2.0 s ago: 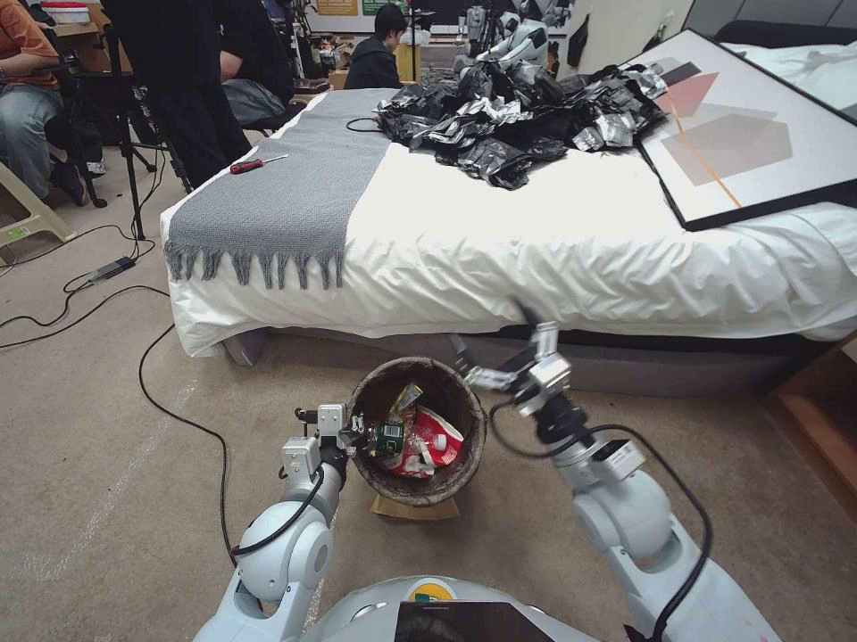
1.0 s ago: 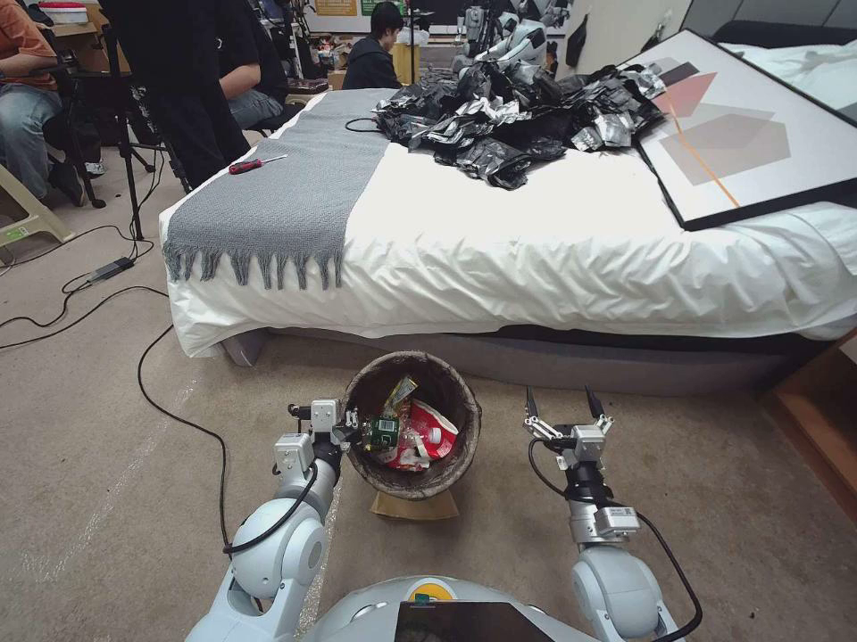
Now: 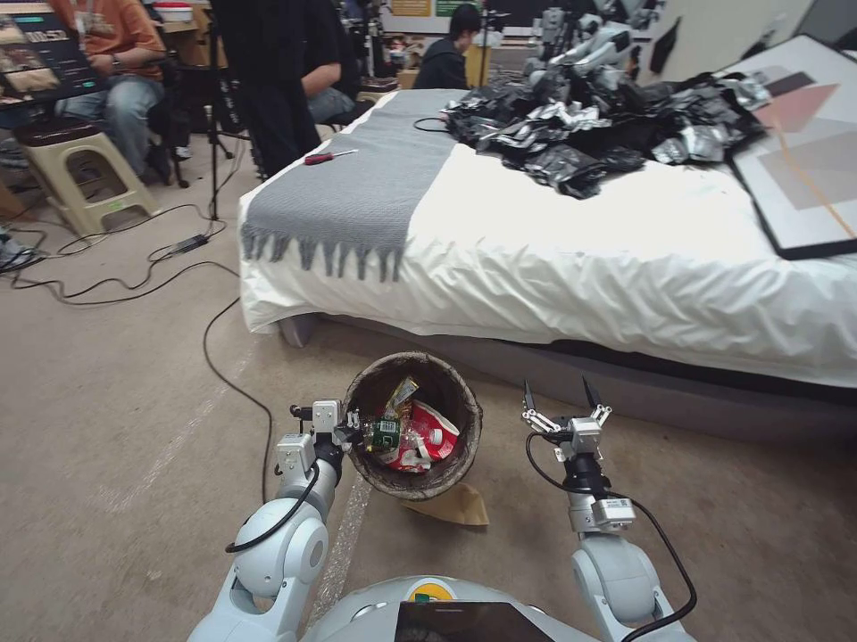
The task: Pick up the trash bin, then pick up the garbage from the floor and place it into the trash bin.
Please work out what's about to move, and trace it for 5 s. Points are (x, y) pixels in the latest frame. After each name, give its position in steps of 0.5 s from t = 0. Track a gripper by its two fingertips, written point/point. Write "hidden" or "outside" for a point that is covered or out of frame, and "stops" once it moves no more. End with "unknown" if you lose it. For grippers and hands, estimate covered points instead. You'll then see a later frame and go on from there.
brown paper bag: (447, 503) (494, 516) (513, 526) (513, 526) (513, 526) (513, 526) (512, 526) (510, 525) (509, 522) (509, 510) (510, 483)
robot's right gripper: (582, 376)/(526, 380) (583, 376)/(527, 381) (583, 380)/(529, 391) (552, 413)/(520, 449) (538, 461)/(519, 506) (532, 488)/(521, 538) (527, 489)/(516, 534) (516, 505)/(509, 530) (513, 513)/(512, 516) (513, 509)/(513, 510) (514, 466)/(514, 466)

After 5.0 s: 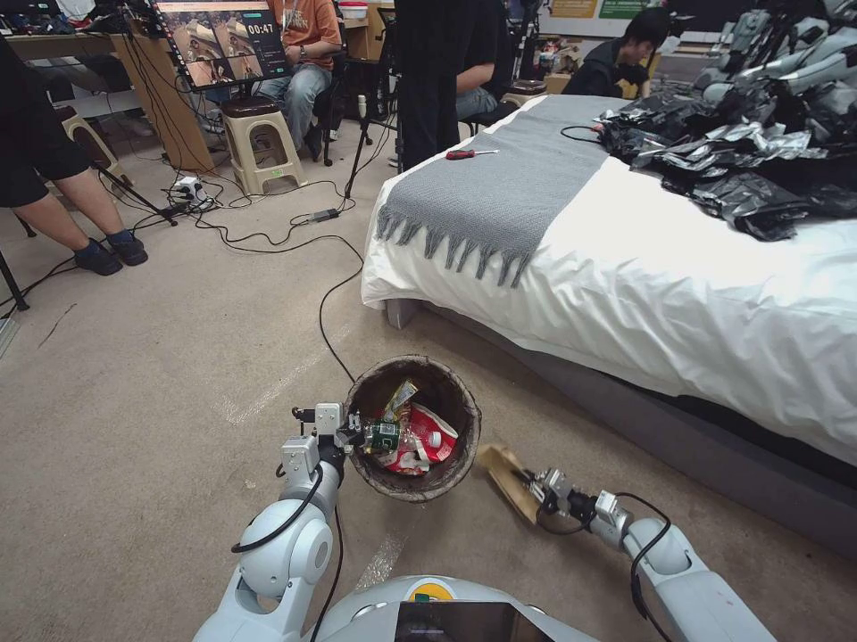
brown paper bag: (510, 483) (537, 405) (512, 333) (481, 361) (451, 389) (435, 407) (431, 423) (430, 430) (427, 436) stops
robot's right gripper: (514, 466)/(514, 466) (547, 390)/(547, 390) (517, 324)/(517, 324) (467, 352)/(467, 353) (455, 377)/(455, 377) (441, 396)/(440, 397) (437, 415)/(437, 415) (439, 412)/(434, 424) (446, 398)/(427, 442) (449, 395)/(426, 449) (464, 365)/(430, 414)

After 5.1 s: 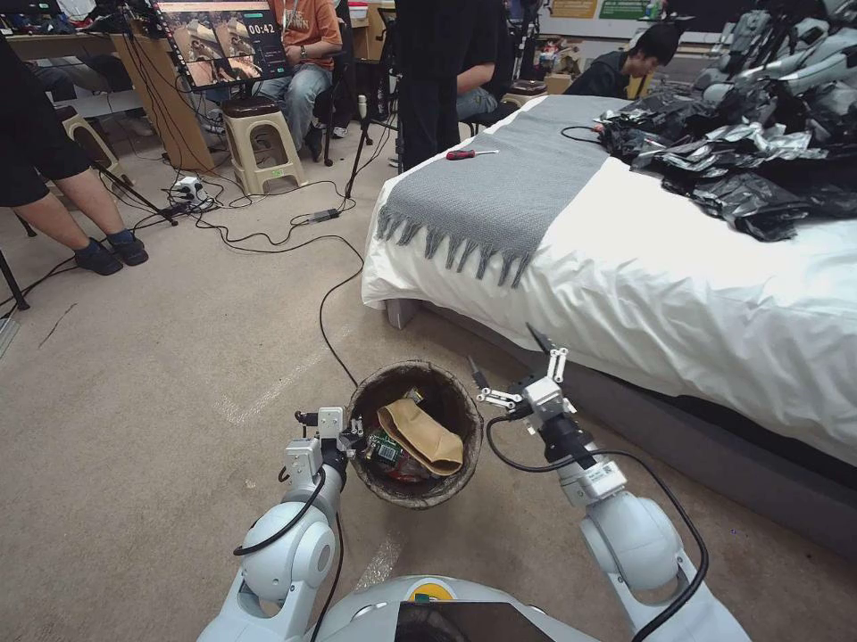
round trash bin with dark liner: (415, 435) (410, 430) (410, 428) (414, 426) (413, 422) (409, 420) (408, 419) (409, 418) (410, 418) (408, 430) (403, 445)
brown paper bag: (420, 436) (417, 430) (417, 429) (420, 426) (420, 422) (417, 420) (416, 419) (417, 417) (418, 418) (415, 432) (411, 449)
robot's left gripper: (367, 407)/(368, 407) (359, 402)/(359, 402) (357, 399)/(357, 399) (360, 395)/(360, 395) (358, 392)/(358, 392) (355, 390)/(356, 390) (354, 389)/(354, 389) (355, 390)/(355, 390) (356, 388)/(356, 388) (357, 390)/(357, 390) (354, 423)/(354, 423)
robot's right gripper: (470, 357)/(433, 405) (560, 340)/(500, 360) (572, 386)/(516, 391) (575, 383)/(518, 388) (575, 381)/(518, 388) (571, 382)/(515, 389) (565, 384)/(510, 392) (559, 381)/(505, 391) (556, 381)/(503, 392) stops

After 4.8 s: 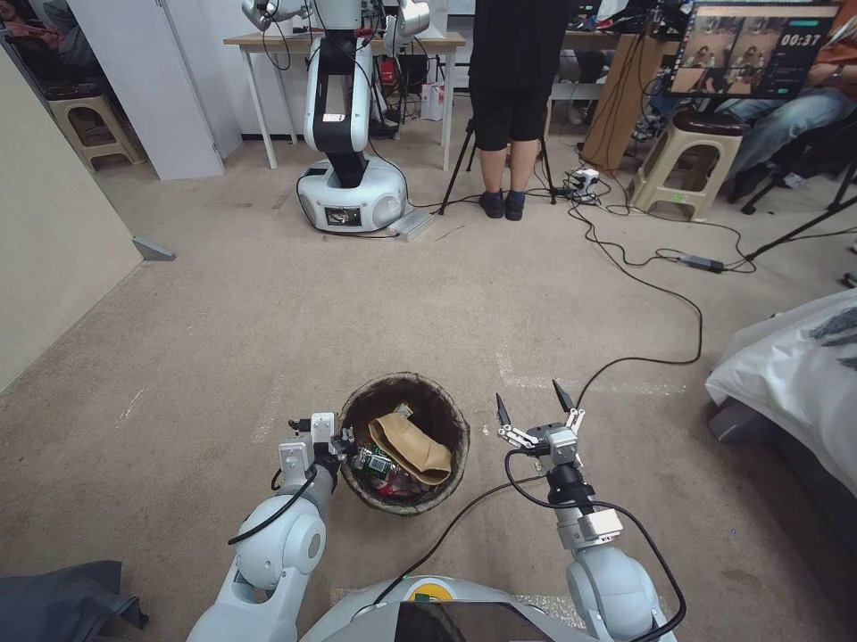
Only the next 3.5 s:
robot's left gripper: (354, 412)/(354, 412) (355, 430)/(355, 430) (351, 431)/(365, 429) (338, 435)/(379, 428) (330, 414)/(376, 409) (310, 369)/(364, 373) (305, 381)/(360, 384) (305, 381)/(360, 384)
robot's right gripper: (552, 381)/(498, 393) (550, 383)/(496, 397) (548, 384)/(494, 398) (546, 385)/(493, 399) (550, 382)/(497, 395) (566, 377)/(510, 385) stops

